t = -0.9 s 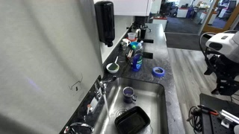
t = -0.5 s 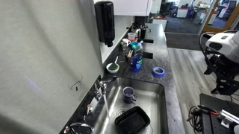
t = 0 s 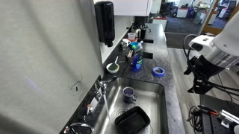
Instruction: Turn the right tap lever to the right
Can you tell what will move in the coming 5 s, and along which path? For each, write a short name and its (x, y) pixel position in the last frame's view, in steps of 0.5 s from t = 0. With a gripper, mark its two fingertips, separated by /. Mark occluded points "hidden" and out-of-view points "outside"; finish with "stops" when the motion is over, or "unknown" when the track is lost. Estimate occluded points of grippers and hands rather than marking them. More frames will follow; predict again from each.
gripper: (185, 74)/(190, 91) (157, 76)/(159, 90) (143, 75)/(145, 88) (142, 77)/(143, 89) (131, 79)/(132, 90) (120, 79)/(121, 88) (114, 78)/(115, 88) (113, 78)/(115, 88) (113, 77)/(115, 87) (113, 75)/(115, 85) (114, 73)/(116, 83)

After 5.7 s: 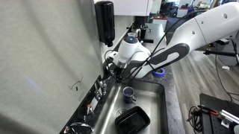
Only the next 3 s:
gripper: (114, 73)/(117, 82) (121, 73)/(121, 83) (131, 75)/(131, 87) (143, 80)/(143, 93) (159, 85)/(158, 100) (167, 78)/(166, 91) (168, 70)/(169, 82)

